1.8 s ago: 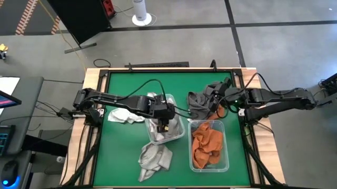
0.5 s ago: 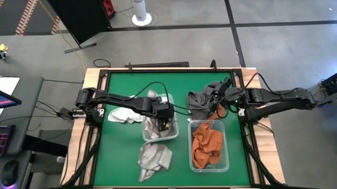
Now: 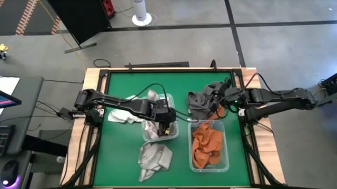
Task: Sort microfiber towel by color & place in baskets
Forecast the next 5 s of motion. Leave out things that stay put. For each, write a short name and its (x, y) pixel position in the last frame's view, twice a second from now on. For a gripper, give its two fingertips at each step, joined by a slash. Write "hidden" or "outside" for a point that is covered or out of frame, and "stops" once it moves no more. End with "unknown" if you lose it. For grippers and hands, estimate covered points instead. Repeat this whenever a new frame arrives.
dark gray towel: (207, 101) (207, 101) (207, 101) (207, 101) (207, 101) (207, 101) (207, 101) (207, 101) (207, 101) (204, 98) (206, 94)
robot's left gripper: (169, 115)/(170, 122) (160, 118)/(162, 124) (166, 112)/(167, 118) (161, 106)/(164, 111) (160, 107)/(163, 113) (150, 108)/(153, 113) (154, 107)/(156, 112) (157, 104)/(159, 111) (157, 105)/(159, 112) (158, 105)/(159, 111) (172, 103)/(173, 110)
robot's right gripper: (203, 94)/(208, 86) (202, 96)/(207, 87) (202, 95)/(207, 87) (202, 97)/(207, 89) (202, 97)/(207, 89) (202, 96)/(206, 88) (203, 96)/(208, 88) (213, 96)/(216, 88) (213, 93)/(214, 92) (211, 88)/(211, 88) (217, 76)/(217, 76)

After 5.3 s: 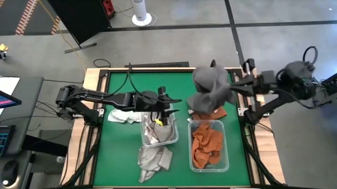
dark gray towel: (211, 91) (212, 108) (209, 104) (212, 99) (209, 96) (204, 96) (202, 103) (202, 116) (198, 129) (198, 137) (200, 139)
robot's left gripper: (178, 103)/(179, 111) (186, 101)/(186, 109) (200, 116)/(199, 127) (198, 126)/(194, 137) (191, 118)/(188, 129) (195, 112)/(196, 123) (196, 116)/(196, 116) (191, 111)/(191, 111) (195, 124)/(195, 124) (203, 135)/(203, 135) (207, 139)/(207, 139)
robot's right gripper: (227, 87)/(227, 86) (223, 98)/(223, 98) (219, 93)/(219, 92) (223, 79)/(223, 79) (225, 80)/(225, 79) (209, 83)/(209, 83) (210, 86)/(210, 86) (216, 108)/(216, 107) (206, 128)/(206, 127) (209, 139)/(210, 136) (220, 142)/(222, 132)

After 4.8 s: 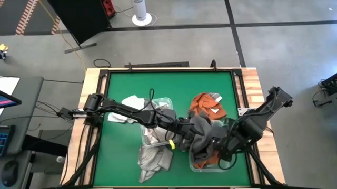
robot's left gripper: (204, 138)/(204, 138) (210, 139)/(210, 140) (204, 139)/(200, 150) (191, 131)/(188, 142) (172, 112)/(173, 123) (156, 97)/(159, 109) (152, 93)/(155, 105) stops
robot's right gripper: (218, 146)/(220, 137) (215, 138)/(217, 127) (212, 140)/(214, 129) (210, 139)/(212, 128) (193, 139)/(193, 127) (188, 147)/(187, 136) (190, 143)/(190, 136) (195, 135)/(195, 134) (223, 142)/(223, 141) (209, 144)/(209, 143) (202, 150)/(202, 149)

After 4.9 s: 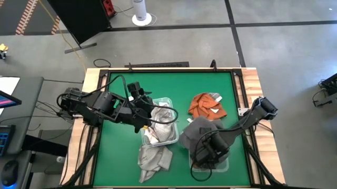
clear plastic basket: (209, 146) (209, 146) (209, 143) (209, 141) (210, 141) (210, 141) (210, 141) (211, 139) stops
robot's left gripper: (152, 93)/(155, 105) (152, 93)/(155, 105) (152, 93)/(155, 105) (152, 93)/(155, 105) (152, 93)/(155, 105) (153, 95)/(156, 107) (154, 99)/(156, 110) (154, 100)/(157, 111) (152, 101)/(156, 113) (152, 103)/(155, 114) (152, 105)/(156, 115)
robot's right gripper: (202, 149)/(202, 148) (201, 150)/(201, 149) (202, 146)/(202, 144) (210, 141)/(212, 132) (215, 134)/(219, 125) (203, 138)/(205, 128) (197, 142)/(199, 133) (202, 137)/(205, 128) (204, 136)/(206, 127) (204, 140)/(206, 131) (205, 131)/(207, 121)

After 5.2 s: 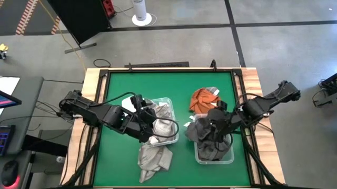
dark gray towel: (209, 138) (209, 136) (211, 133) (212, 132) (212, 132) (212, 132) (212, 132) (213, 133) stops
robot's right gripper: (205, 128)/(207, 118) (201, 131)/(203, 122) (201, 134)/(203, 126) (205, 128)/(207, 119) (199, 133)/(201, 124) (196, 135)/(197, 127) (193, 128)/(194, 122) (203, 125)/(203, 124) (221, 129)/(221, 128) (217, 132)/(217, 128) (215, 124)/(216, 116)

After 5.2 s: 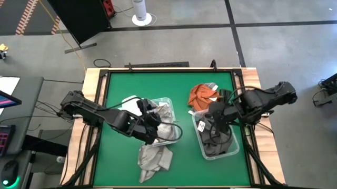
orange towel with white tag: (205, 98) (205, 98) (205, 98) (206, 98) (207, 98) (208, 98) (199, 94) (187, 92) (225, 120) (222, 130) (220, 133)
robot's left gripper: (157, 107)/(160, 118) (168, 116)/(169, 127) (167, 120)/(169, 130) (158, 109)/(161, 119) (146, 100)/(150, 111) (143, 98)/(147, 109) (148, 96)/(152, 107) (153, 99)/(156, 112) (152, 102)/(156, 114) (157, 107)/(160, 118) (157, 107)/(161, 118)
robot's right gripper: (213, 116)/(214, 107) (203, 99)/(205, 91) (196, 93)/(198, 86) (193, 94)/(195, 89) (190, 94)/(193, 88) (194, 97)/(194, 95) (193, 90)/(193, 89) (206, 80)/(206, 79) (233, 99)/(233, 99) (208, 122)/(208, 121) (209, 132)/(209, 131)

